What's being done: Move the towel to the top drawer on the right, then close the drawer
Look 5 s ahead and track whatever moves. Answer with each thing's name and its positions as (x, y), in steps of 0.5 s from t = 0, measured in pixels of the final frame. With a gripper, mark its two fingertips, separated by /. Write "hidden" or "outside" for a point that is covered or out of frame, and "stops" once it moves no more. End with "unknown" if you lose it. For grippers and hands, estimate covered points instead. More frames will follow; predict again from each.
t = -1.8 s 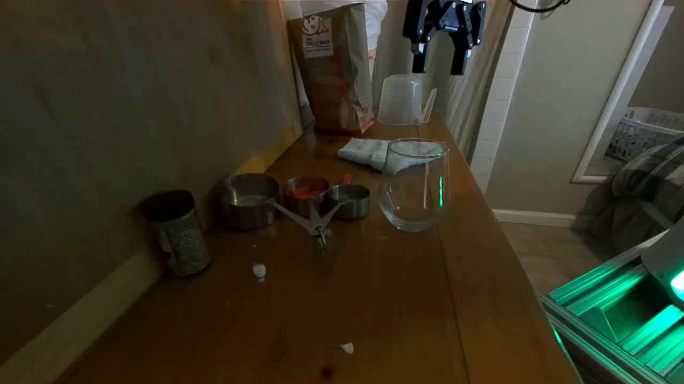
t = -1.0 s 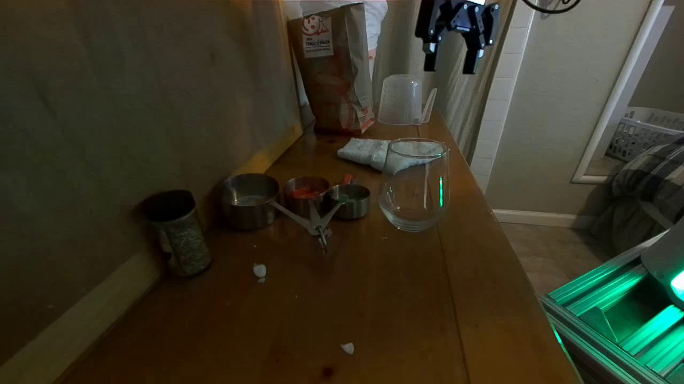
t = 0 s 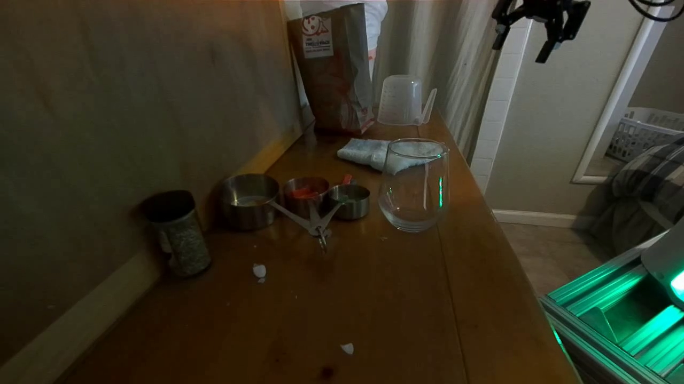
gripper: (539, 62)/(499, 51) (557, 70)/(516, 58) (559, 75)/(518, 62) (568, 106)/(526, 92) (556, 137)/(517, 120) (552, 149)/(513, 132) (553, 159)/(515, 142) (537, 179)/(504, 159) (511, 200)/(481, 179) (508, 202)/(479, 182) (503, 200)/(477, 178)

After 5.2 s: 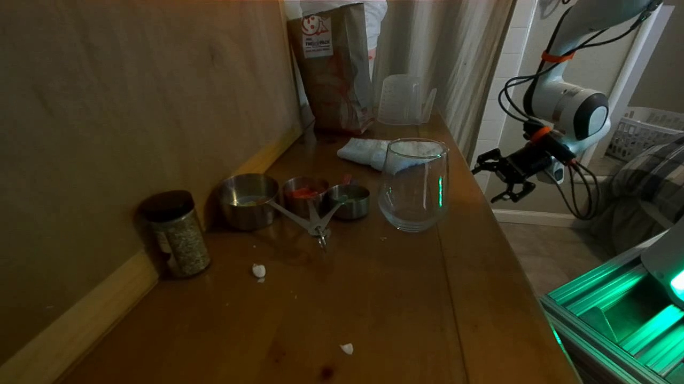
gripper: (494, 201)/(472, 178) (471, 210)/(454, 185) (454, 212)/(442, 188) (444, 216)/(434, 193) (442, 212)/(434, 190) (441, 211)/(433, 190) (439, 209)/(432, 195) (442, 213)/(432, 193) (438, 211)/(429, 194) (435, 205)/(430, 195) (437, 205)/(432, 195)

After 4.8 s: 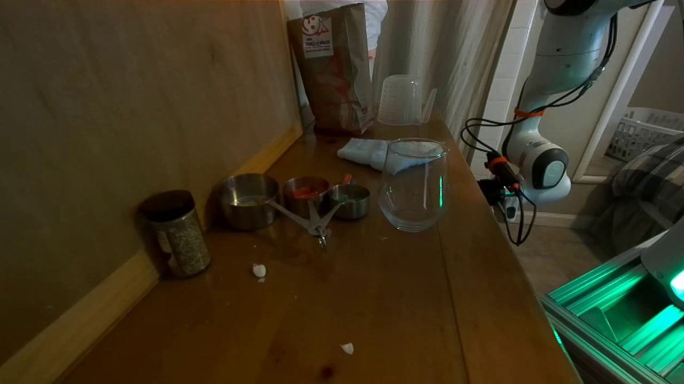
gripper: (435, 205)/(430, 195) (444, 206)/(439, 196) (463, 207)/(457, 196) (477, 208)/(470, 197) (486, 208)/(480, 197) (505, 204)/(493, 184) (513, 203)/(493, 179) (501, 207)/(475, 184) (502, 207)/(475, 184) (513, 190)/(479, 174) (512, 168)/(477, 158)

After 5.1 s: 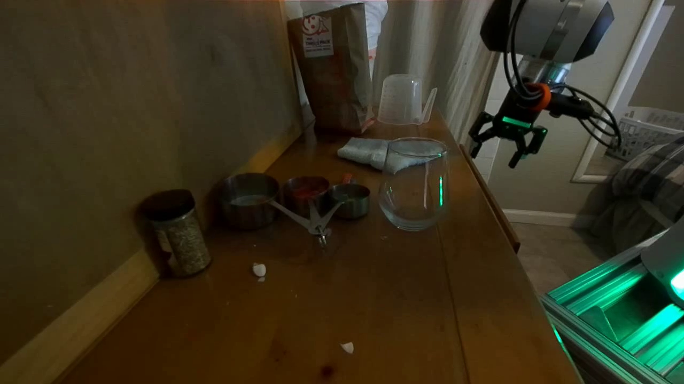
light blue towel: (389, 155) (389, 155) (389, 155) (389, 155) (389, 155) (389, 155) (389, 155) (391, 154) (396, 153) (403, 150) (427, 144)
gripper: (509, 167)/(474, 158) (502, 151)/(468, 149) (517, 132)/(484, 135) (514, 118)/(482, 121) (480, 121)/(456, 128) (465, 134)/(446, 142) (457, 143)/(440, 152) (447, 149)/(439, 153) (445, 149)/(444, 150) (450, 144)/(449, 144) (471, 128)/(470, 129)

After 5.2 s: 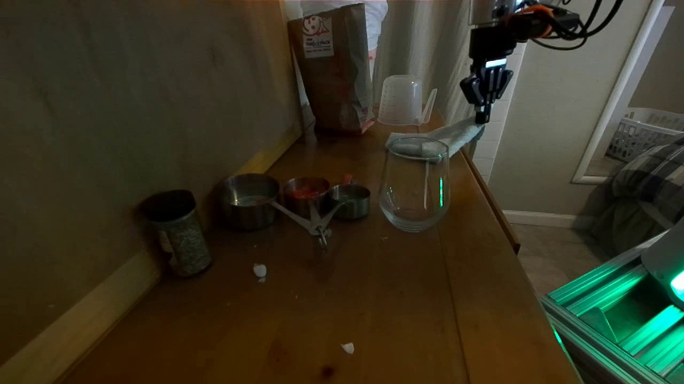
light blue towel: (438, 141) (462, 132) (472, 131) (480, 130) (485, 133) (481, 142) (475, 148) (467, 137) (464, 130) (468, 141) (473, 176)
gripper: (482, 121)/(481, 122) (499, 98)/(497, 98) (509, 71)/(507, 72) (512, 68)/(510, 69) (508, 85)/(505, 86) (489, 101)/(488, 101) (480, 109)/(478, 108) (472, 93)/(470, 93) (470, 89)/(468, 88) (480, 102)/(478, 101) (487, 123)/(477, 120)

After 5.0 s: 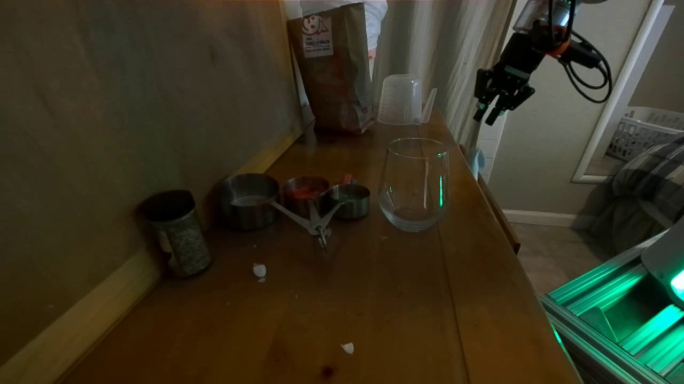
gripper: (487, 123)/(477, 120) (503, 132)/(477, 126) (527, 134)/(500, 129) (519, 148)/(509, 145) (504, 160)/(504, 160) (497, 174)/(496, 174) (486, 178)/(486, 178) (481, 178)/(481, 178) (475, 179)/(474, 179) (449, 181)/(449, 180) (437, 182)/(437, 182)

